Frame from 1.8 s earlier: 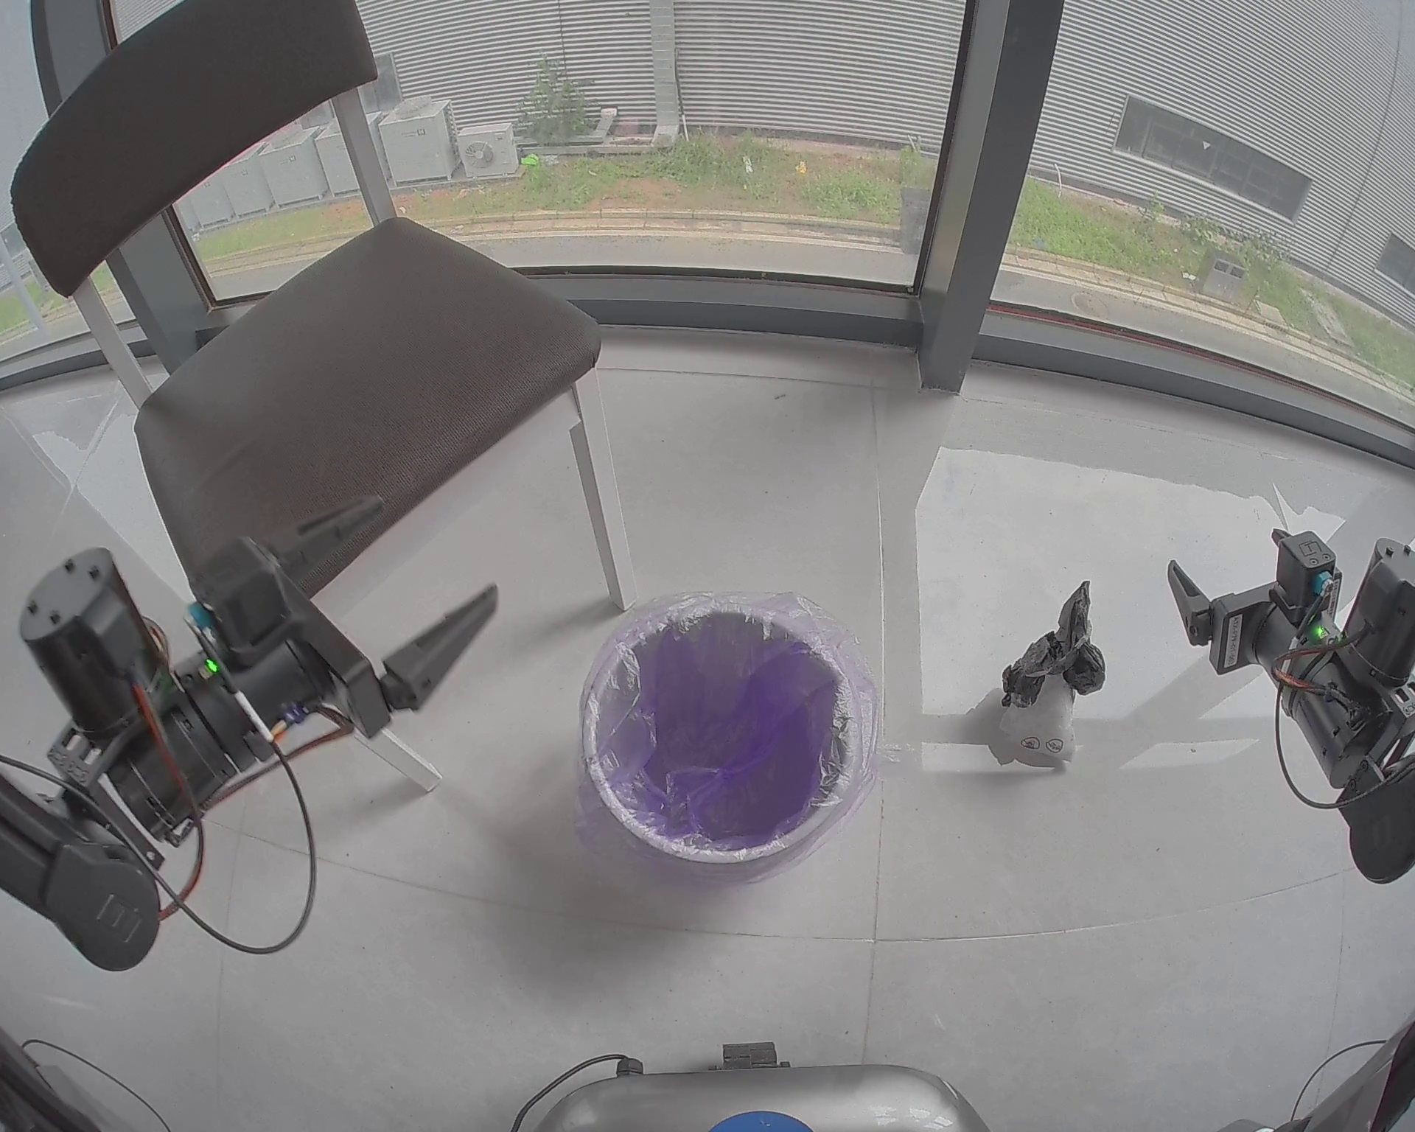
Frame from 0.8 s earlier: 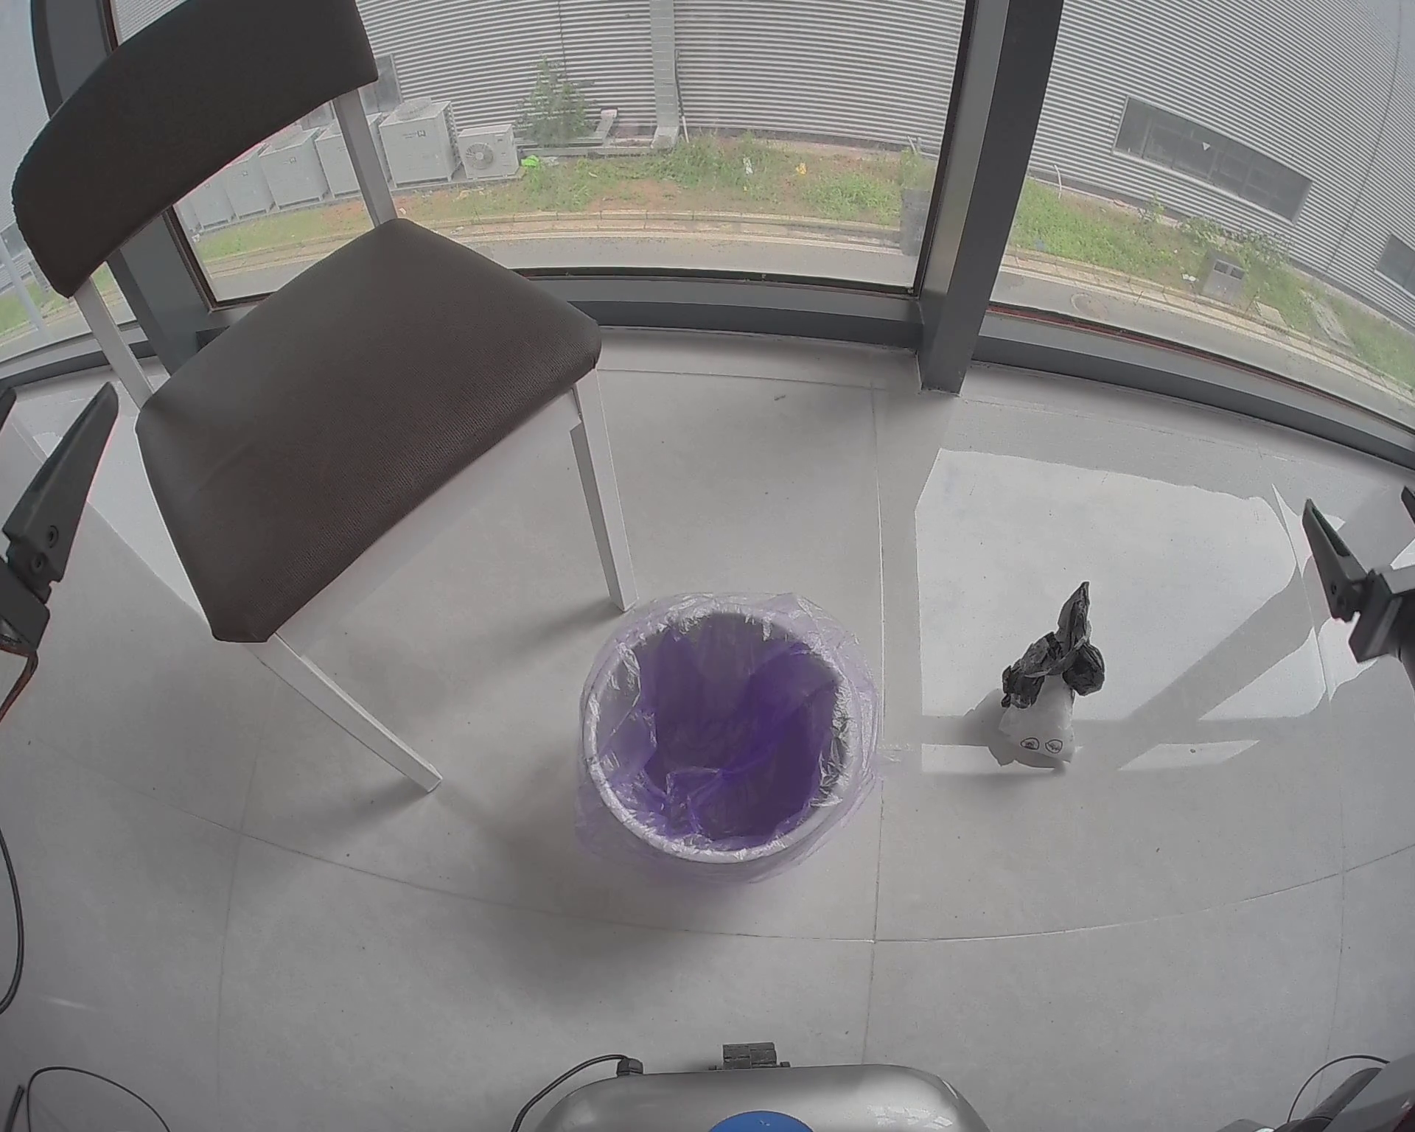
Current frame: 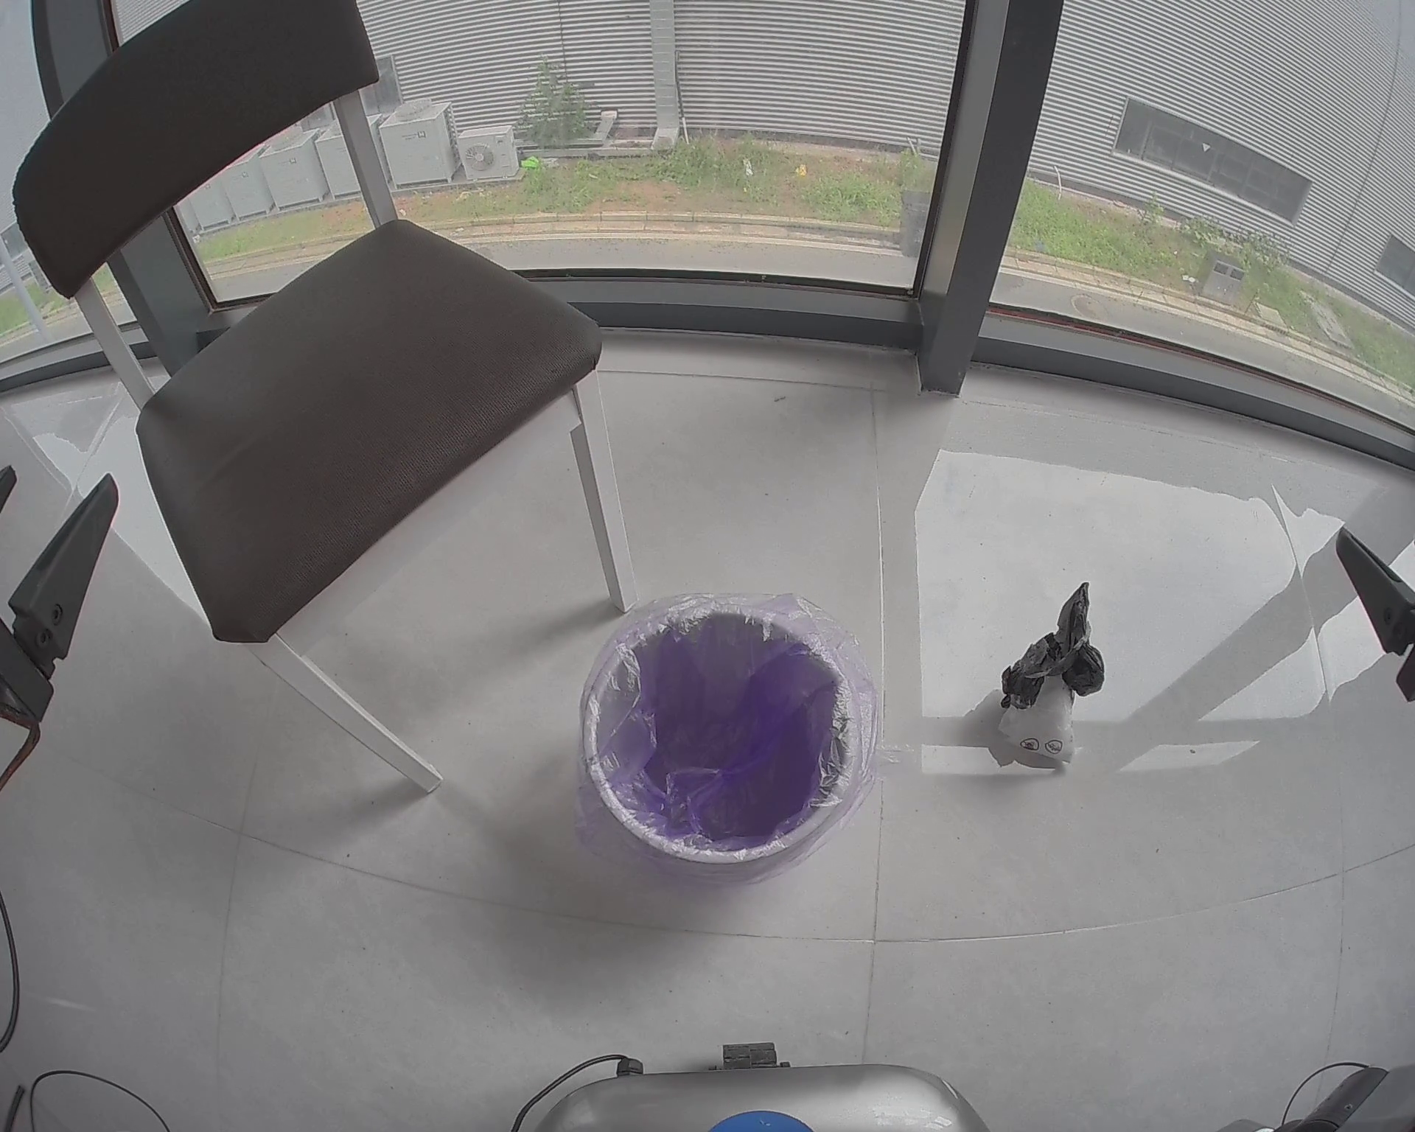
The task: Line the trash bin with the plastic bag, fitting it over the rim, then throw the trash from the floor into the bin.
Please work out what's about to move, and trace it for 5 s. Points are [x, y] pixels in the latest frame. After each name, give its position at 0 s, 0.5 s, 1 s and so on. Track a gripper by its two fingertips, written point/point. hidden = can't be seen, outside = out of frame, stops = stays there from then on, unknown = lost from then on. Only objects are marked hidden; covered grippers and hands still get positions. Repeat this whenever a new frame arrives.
crumpled black and white trash: [1046, 690] [1050, 705] [1061, 753] [1061, 756] [1061, 756] [1061, 756] [1061, 754] [1061, 752] [1058, 742] [1045, 681] [1024, 585]
robot's left gripper: [19, 481]/[117, 500] [56, 510]/[160, 533] [54, 534]/[158, 563] [43, 552]/[144, 582] [41, 563]/[142, 593] [44, 560]/[145, 590] [48, 554]/[150, 585] [48, 561]/[151, 593] [47, 562]/[150, 594] [53, 567]/[155, 608] [81, 591]/[185, 655]
robot's right gripper: [1342, 539]/outside [1249, 579]/[1335, 581] [1216, 617]/[1305, 618] [1128, 612]/[1211, 607] [1087, 699]/[1164, 693] [1062, 698]/[1131, 715] [1053, 693]/[1119, 716] [1057, 698]/[1114, 719] [1084, 712]/[1087, 713] [1091, 640]/[1095, 642] [1048, 485]/[1053, 486]

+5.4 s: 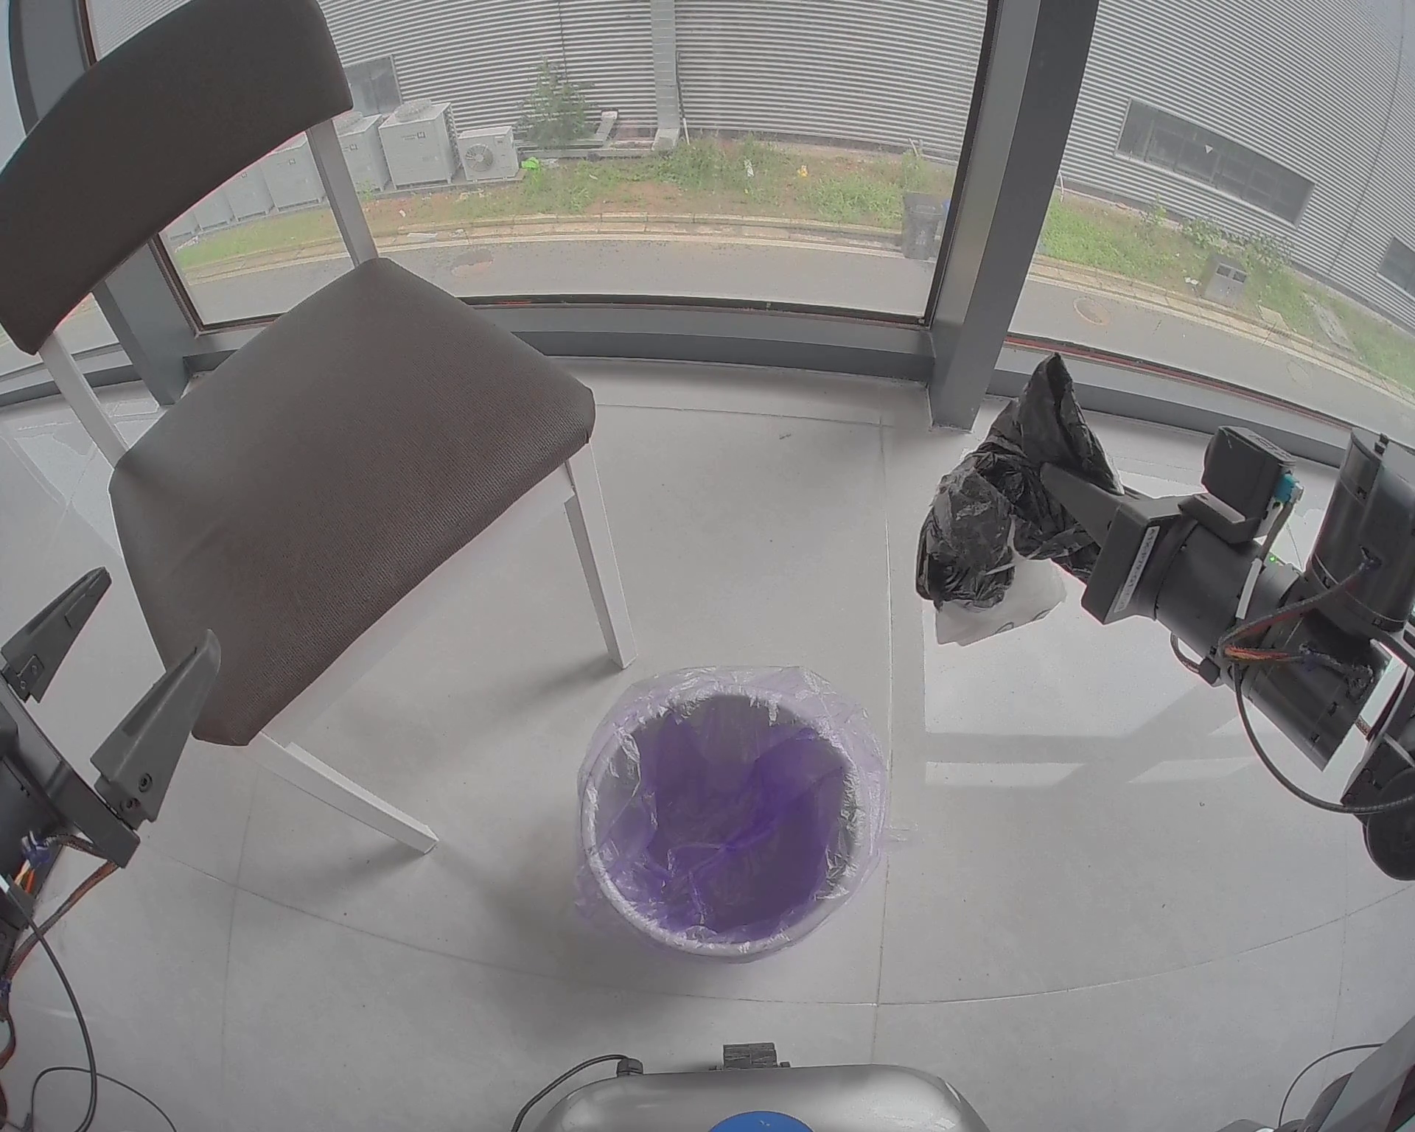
crumpled black and white trash: [1008, 508] [1006, 505] [948, 561] [860, 651] [752, 711] [735, 732] [739, 739] [742, 733] [744, 728] [740, 734] [713, 761]
robot's left gripper: [112, 586]/[218, 658] [150, 630]/[255, 694] [156, 633]/[259, 692] [159, 626]/[264, 682] [175, 647]/[281, 705] [167, 614]/[267, 648] [192, 649]/[295, 693] [202, 658]/[305, 703] [197, 676]/[295, 722] stops
robot's right gripper: [1045, 476]/[1050, 476] [1043, 470]/[1049, 470] [983, 519]/[989, 518] [874, 604]/[880, 602] [754, 668]/[761, 665] [706, 690]/[713, 687] [753, 691]/[760, 688] [726, 697]/[733, 694] [721, 678]/[728, 675] [751, 697]/[758, 694] [691, 698]/[697, 696]

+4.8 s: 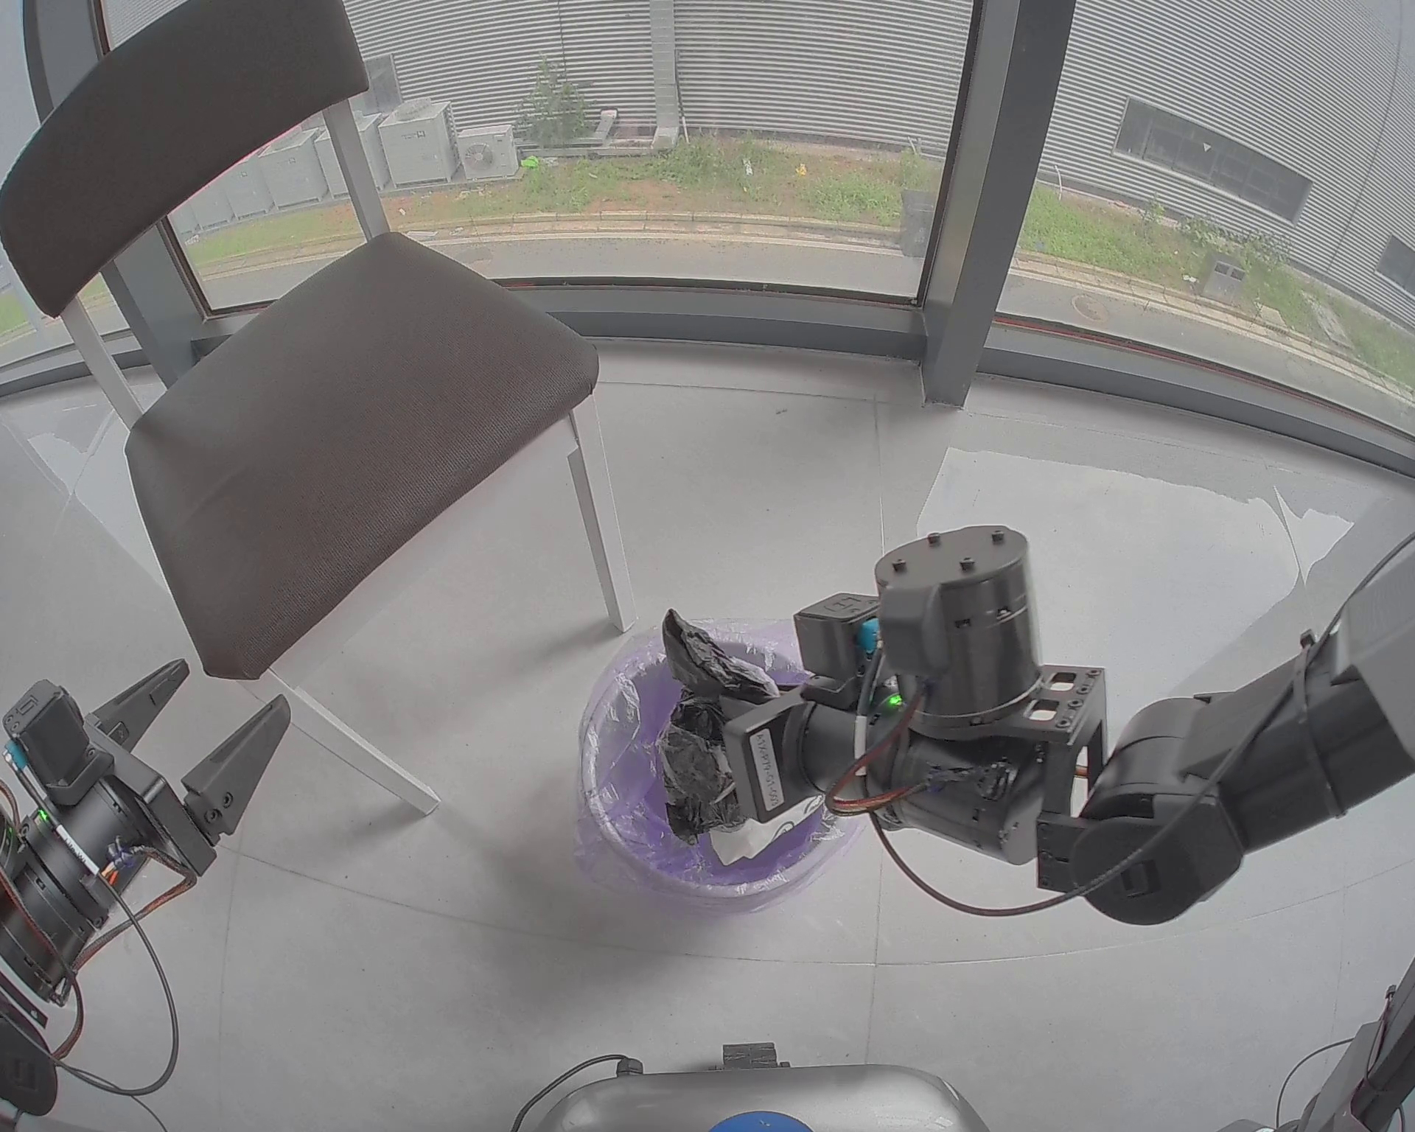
crumpled black and white trash: [732, 747] [685, 783] [712, 805] [719, 816] [724, 820] [725, 815] stops
robot's left gripper: [190, 676]/[287, 719] [187, 673]/[284, 716] [184, 665]/[280, 708] [186, 668]/[283, 711] [186, 668]/[283, 711] [186, 668]/[283, 711] [186, 668]/[283, 710] [201, 679]/[298, 724] [206, 699]/[300, 738] [196, 702]/[285, 727] [115, 634]/[189, 626]
robot's right gripper: [727, 704]/[734, 701] [663, 731]/[668, 728] [697, 764]/[702, 761] [708, 787]/[713, 784] [717, 792]/[721, 790] [716, 781]/[720, 779] [673, 800]/[767, 754] [685, 729]/[788, 689] [934, 468]/[1040, 479] [1173, 405]/[1262, 444] [1263, 434]/[1348, 478]

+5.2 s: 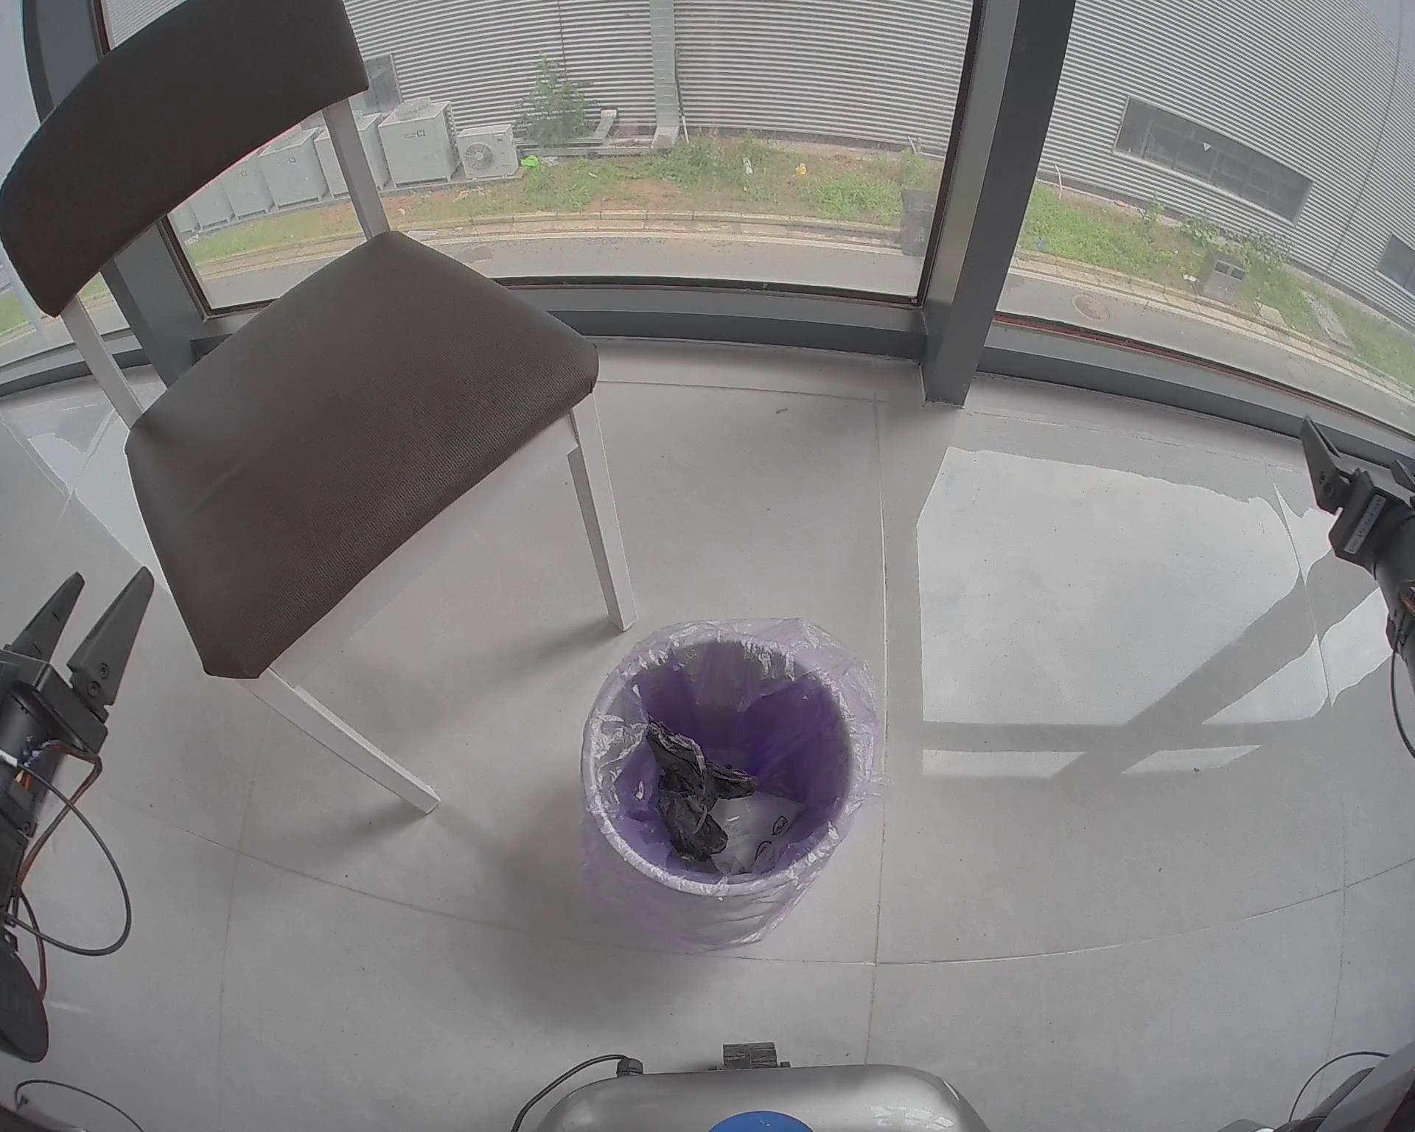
robot's left gripper: [84, 588]/[151, 589] [49, 642]/[91, 650] outside outside outside outside outside outside outside/[80, 1030] [99, 954]/[205, 1029] [69, 948]/[169, 996]
robot's right gripper: [1306, 428]/[1390, 471] outside outside outside outside outside outside outside outside [1373, 911]/outside [1317, 970]/outside

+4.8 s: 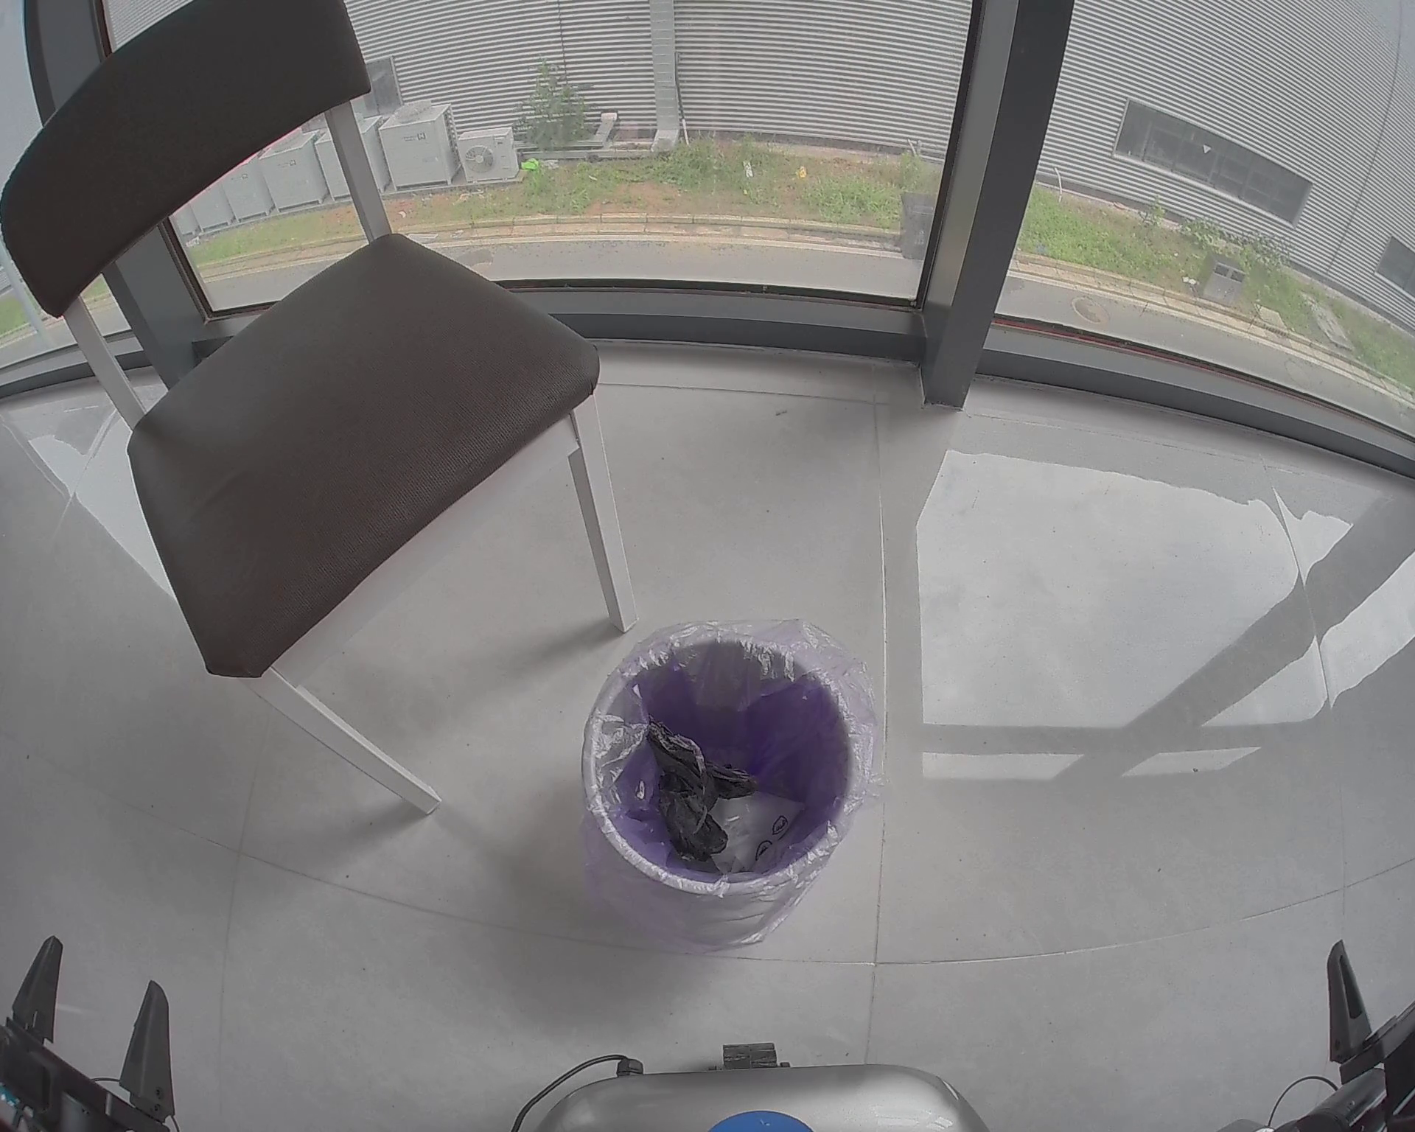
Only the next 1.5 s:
robot's right gripper: [1341, 941]/outside [1312, 977]/[1413, 876] [1370, 911]/outside [1339, 944]/[1410, 899]

